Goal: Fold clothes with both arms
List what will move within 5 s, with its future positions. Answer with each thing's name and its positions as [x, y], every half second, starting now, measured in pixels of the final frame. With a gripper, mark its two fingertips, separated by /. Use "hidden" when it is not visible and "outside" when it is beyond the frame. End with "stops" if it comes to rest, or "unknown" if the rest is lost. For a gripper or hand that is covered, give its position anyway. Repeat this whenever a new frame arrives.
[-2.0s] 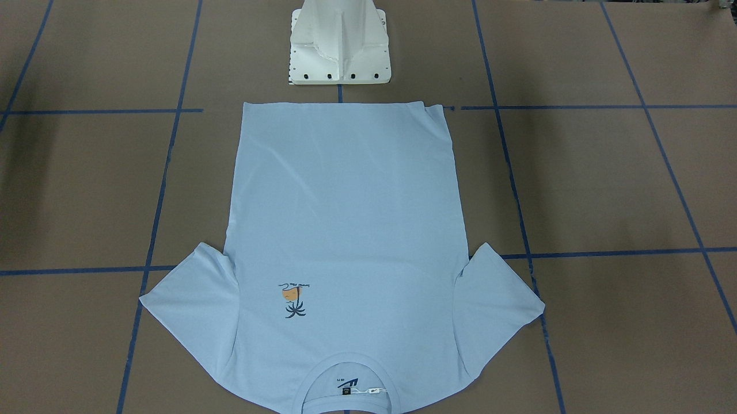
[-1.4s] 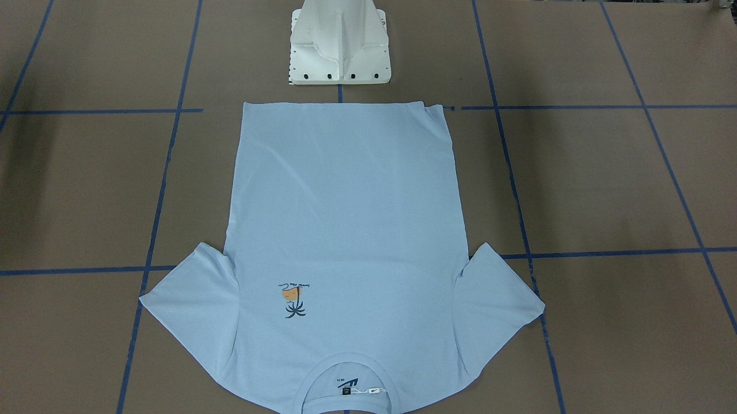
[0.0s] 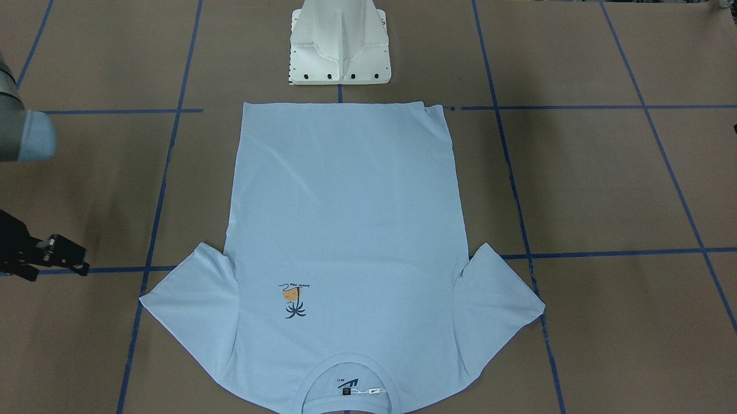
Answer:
robot's left gripper: outside/[735, 131] outside/[735, 132] outside/[734, 132] outside/[734, 131] outside/[734, 131] outside/[734, 132] outside/[697, 153] [633, 217]/[595, 206] [578, 298]/[539, 300] [559, 315]/[527, 318] [546, 315]/[527, 316]
robot's right gripper: [116, 290]/[69, 294] [158, 317]/[117, 316] [162, 313]/[136, 312] [154, 305]/[153, 305] [230, 300]/[230, 300] [301, 319]/[299, 318] [350, 308]/[330, 306] [338, 251]/[297, 251] [303, 214]/[266, 216] stops

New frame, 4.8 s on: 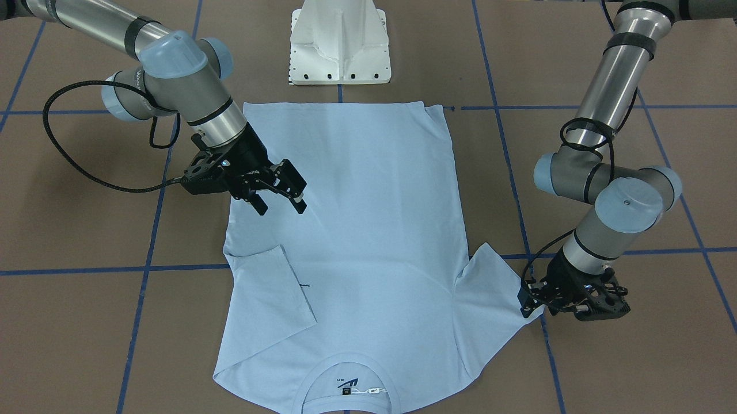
robot's left gripper: [552, 315]/[525, 317] [534, 315]/[531, 315] [495, 302]/[494, 302] [436, 307]/[435, 308] [423, 305]/[409, 308] [418, 239]/[389, 238] [417, 200]/[388, 195] stops
robot's right gripper: [302, 212]/[267, 213] [303, 212]/[268, 214] [304, 212]/[269, 214] [304, 212]/[268, 213] [304, 210]/[269, 212] [289, 188]/[255, 189] [276, 137]/[241, 131] [278, 119]/[250, 109] [266, 122]/[248, 114] [259, 118]/[244, 111] [253, 116]/[238, 109]

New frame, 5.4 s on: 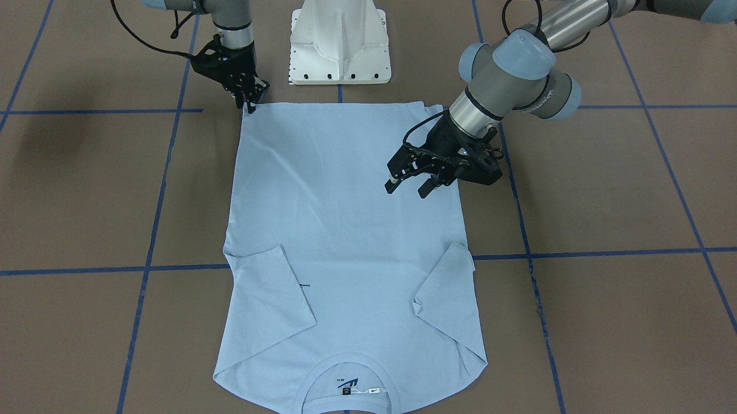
light blue T-shirt: [348, 260] [348, 260] [348, 260] [348, 260] [348, 260] [348, 260] [348, 260] [345, 252] [342, 245] [341, 242] [343, 261]
robot's left gripper: [417, 199]/[386, 194] [421, 198]/[390, 193] [420, 161]/[392, 162] [441, 122]/[416, 127] [447, 118]/[427, 124] [443, 113]/[426, 119] [437, 113]/[428, 116] [429, 106]/[429, 106] [421, 78]/[421, 78] [423, 89]/[423, 89] [453, 185]/[452, 185]
robot's right gripper: [253, 114]/[240, 108] [249, 110]/[248, 109] [253, 101]/[253, 101] [248, 104]/[247, 104] [247, 104]/[246, 104] [247, 105]/[246, 104] [246, 105]/[246, 104] [245, 102]/[244, 102] [227, 80]/[226, 80] [226, 90]/[225, 90] [218, 187]/[217, 186]

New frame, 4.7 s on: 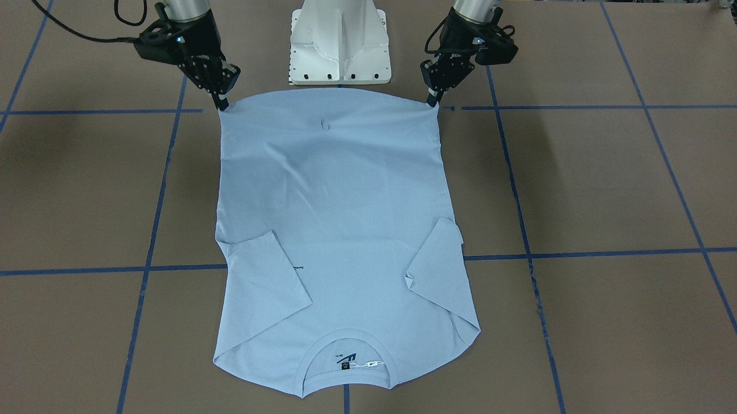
light blue T-shirt: [341, 241] [344, 269] [346, 284] [346, 288] [347, 293] stops
robot's left gripper: [430, 111]/[429, 111] [466, 221]/[465, 222] [484, 302]/[483, 303] [478, 317]/[477, 317] [479, 318]/[478, 318] [487, 317]/[474, 322] [483, 299]/[469, 300] [482, 280]/[466, 280] stops
robot's right gripper: [224, 110]/[224, 110] [217, 226]/[217, 225] [223, 321]/[222, 321] [222, 340]/[221, 340] [218, 346]/[217, 346] [236, 341]/[219, 335] [219, 277]/[193, 270] [218, 233]/[191, 222] [235, 226]/[211, 215] [236, 228]/[214, 218] [227, 223]/[224, 221]

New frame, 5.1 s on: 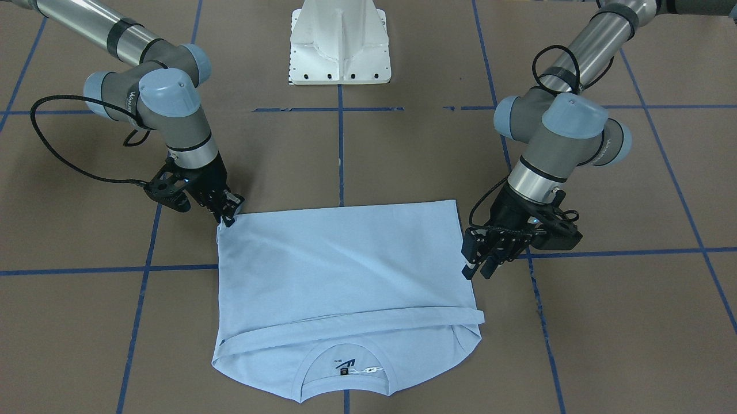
light blue T-shirt: [347, 294] [318, 252] [290, 211] [262, 169] [259, 164] [259, 164] [259, 164] [259, 164] [270, 168] [288, 180] [313, 211]
robot's left gripper: [483, 279]/[465, 279] [479, 276]/[461, 276] [468, 268]/[450, 268] [435, 237]/[417, 236] [395, 155]/[376, 158] [388, 147]/[371, 151] [390, 152]/[375, 156] [391, 158]/[376, 162] [385, 163]/[379, 165] [413, 184]/[413, 184] [428, 255]/[427, 256]
robot's right gripper: [225, 221]/[224, 220] [204, 163]/[203, 163] [202, 64]/[201, 63] [210, 50]/[192, 44] [205, 89]/[175, 76] [192, 142]/[167, 126] [191, 150]/[165, 133] [194, 150]/[168, 133] [193, 151]/[167, 134] [194, 154]/[168, 137] [204, 163]/[178, 148]

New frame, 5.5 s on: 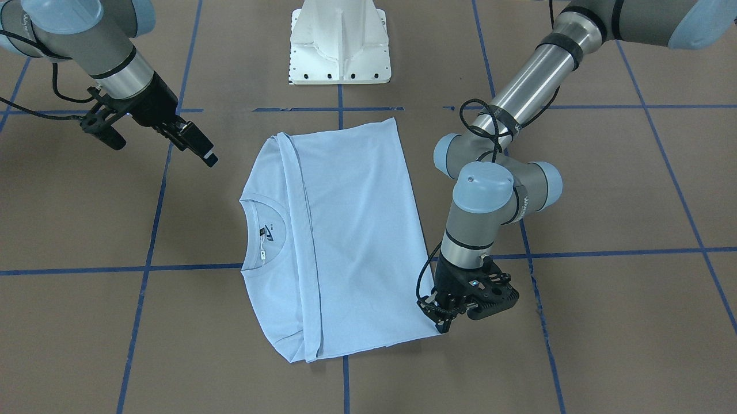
light blue T-shirt: [339, 243] [343, 249] [347, 255] stops
robot's left gripper: [442, 333]/[441, 333] [433, 346]/[433, 346] [449, 357]/[448, 357] [436, 356]/[426, 358] [443, 328]/[427, 331] [452, 322]/[436, 325] [451, 322]/[435, 324] [450, 321]/[433, 324] [450, 321]/[432, 323] [447, 317]/[429, 320] [455, 291]/[438, 292]
robot's right gripper: [213, 164]/[187, 150] [237, 159]/[209, 147] [267, 161]/[236, 151] [287, 164]/[254, 160] [306, 157]/[275, 161] [317, 157]/[289, 164] [315, 163]/[287, 168] [307, 162]/[280, 168] [260, 165]/[231, 172] [244, 165]/[211, 173] [297, 194]/[264, 201]

